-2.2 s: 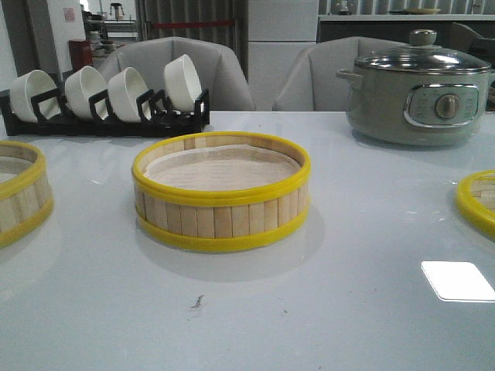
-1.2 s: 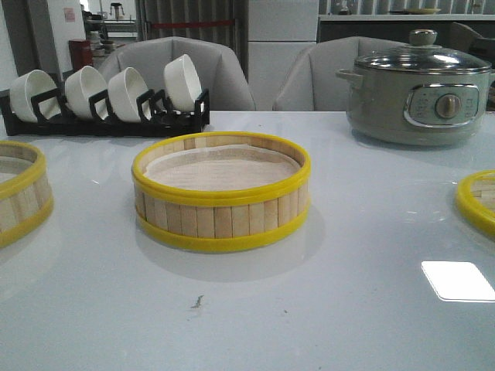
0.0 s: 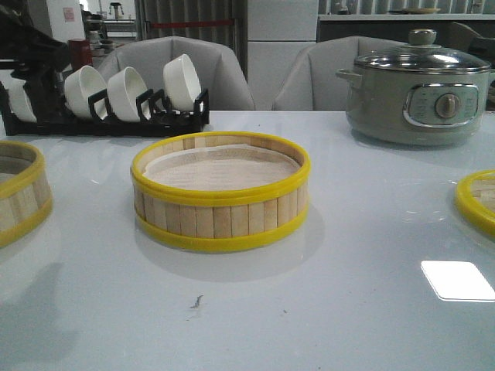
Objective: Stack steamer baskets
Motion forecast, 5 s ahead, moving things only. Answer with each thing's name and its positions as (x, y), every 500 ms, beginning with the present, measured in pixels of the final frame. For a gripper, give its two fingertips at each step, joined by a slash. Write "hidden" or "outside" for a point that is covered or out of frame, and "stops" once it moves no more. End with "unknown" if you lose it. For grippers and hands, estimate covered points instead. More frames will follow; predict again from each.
bamboo steamer basket with yellow rims: (22, 193) (22, 193) (22, 193) (62, 153) (113, 101) (171, 100) (204, 124) (215, 137) (216, 139) (218, 141) (219, 143)
left gripper: (3, 111)/(48, 121) (4, 156)/(54, 165) (11, 179)/(49, 192) (75, 136)/(108, 151) (154, 77)/(184, 94) (224, 77)/(253, 95) (260, 105)/(288, 123) (274, 123)/(303, 140) (276, 129)/(306, 146) (278, 135)/(307, 152) (280, 139)/(309, 157)

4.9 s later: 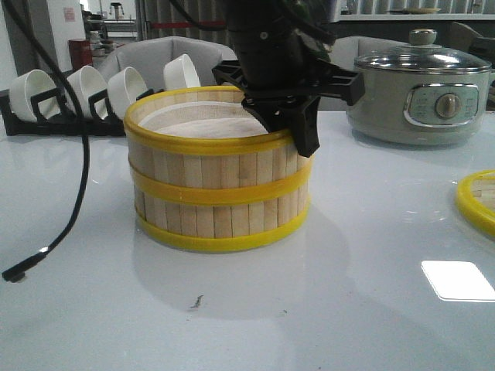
left gripper: (280, 139)/(309, 157) (278, 138)/(313, 155) (275, 130)/(317, 145) (267, 48)/(314, 62) outside outside outside outside outside outside outside

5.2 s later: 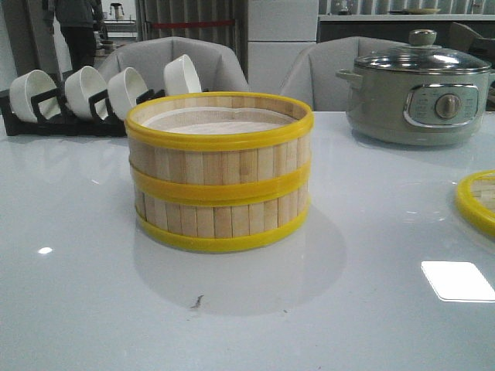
woven steamer lid with yellow rim: (478, 202) (478, 202) (478, 202) (478, 202) (478, 202) (478, 202) (478, 202) (478, 202) (477, 200) (455, 172) (355, 58)

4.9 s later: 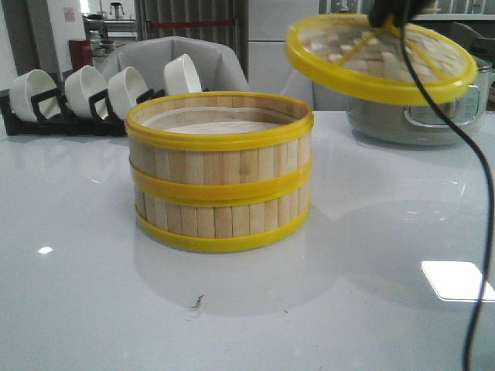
woven steamer lid with yellow rim: (381, 59) (211, 55) (215, 93) (219, 102) (220, 108) stops
right gripper: (375, 26)/(399, 26) (210, 17)/(236, 17) (208, 57)/(233, 56) (212, 68)/(236, 65) (210, 75)/(234, 74) (209, 77)/(232, 76) (205, 74)/(231, 73) (202, 72)/(230, 70) outside outside outside

